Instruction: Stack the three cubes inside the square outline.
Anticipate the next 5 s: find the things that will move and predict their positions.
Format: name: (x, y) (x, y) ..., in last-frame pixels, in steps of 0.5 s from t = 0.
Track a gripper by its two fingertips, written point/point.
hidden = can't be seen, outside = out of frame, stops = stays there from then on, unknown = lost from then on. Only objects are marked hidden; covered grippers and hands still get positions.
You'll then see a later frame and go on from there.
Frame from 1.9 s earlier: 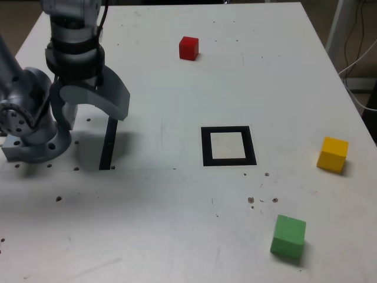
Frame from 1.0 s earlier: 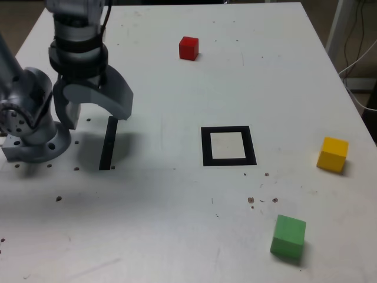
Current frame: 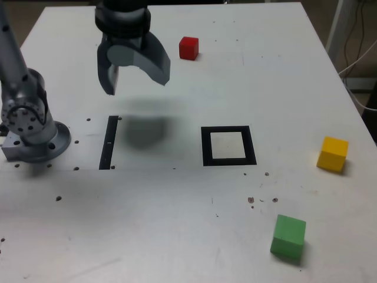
red cube: (189, 48) (189, 48) (189, 48) (189, 48) (189, 48) (189, 48) (189, 48) (187, 48) (186, 47) (186, 51) (191, 74)
gripper: (165, 95)/(115, 87) (180, 72)/(134, 64) (190, 61)/(148, 53) (199, 54)/(159, 42) (202, 55)/(165, 42) (207, 56)/(175, 44) (194, 51)/(181, 46) (193, 53)/(182, 49) (191, 50)/(179, 46) (192, 57)/(179, 53) (197, 69)/(183, 66)

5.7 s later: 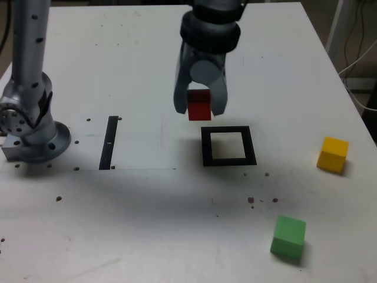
red cube: (199, 105) (211, 119) (224, 133) (227, 137) stops
gripper: (204, 111)/(188, 108) (218, 125)/(203, 122) (229, 140)/(213, 136) (260, 148)/(214, 137) (260, 147)/(211, 135) (259, 131)/(209, 118) (287, 128)/(234, 113) (310, 138)/(255, 119) (344, 153)/(285, 131) (372, 172)/(311, 148) (367, 178)/(311, 154)

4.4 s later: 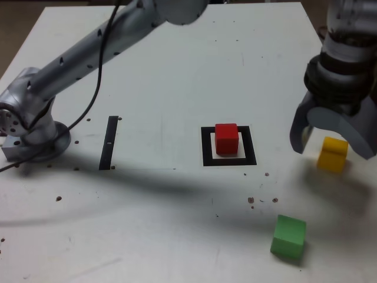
yellow cube: (333, 154) (333, 154) (332, 154) (328, 153) (321, 150) (295, 135) (264, 117) (238, 104) (232, 112) (232, 118) (229, 121)
gripper: (369, 168)/(308, 144) (370, 178)/(312, 153) (354, 171)/(312, 153) (333, 163)/(316, 155) (332, 162)/(316, 155) (317, 140)/(300, 133) (274, 113)/(256, 107) (246, 115)/(228, 111) (240, 123)/(223, 121) (240, 129)/(223, 127) (262, 136)/(218, 130)

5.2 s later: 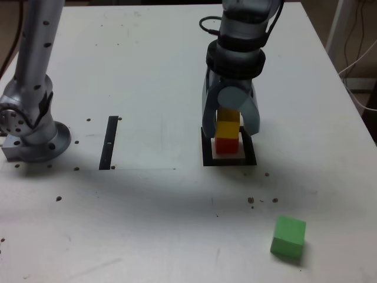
green cube: (289, 237) (289, 237) (289, 237) (289, 237) (289, 237) (289, 237) (289, 237) (289, 237) (286, 236) (282, 235) (273, 227)
gripper: (266, 137)/(213, 130) (267, 129)/(214, 123) (265, 110)/(209, 104) (286, 116)/(223, 104) (308, 175)/(240, 150) (324, 224)/(255, 192) (325, 252)/(260, 218) (321, 266)/(260, 233) (302, 263)/(262, 242) (279, 251)/(262, 243) (276, 246)/(260, 237)

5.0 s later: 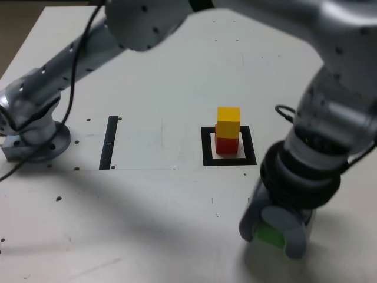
green cube: (273, 227) (246, 162) (213, 88) (216, 83) (227, 96) (229, 103) (228, 105) stops
gripper: (276, 246)/(260, 237) (253, 184)/(237, 177) (218, 106)/(202, 102) (221, 98)/(205, 95) (231, 111)/(216, 108) (233, 117)/(218, 114) (266, 127)/(212, 113) (267, 116)/(211, 103) (241, 91)/(183, 81) (186, 88)/(128, 77) (143, 118)/(89, 107)

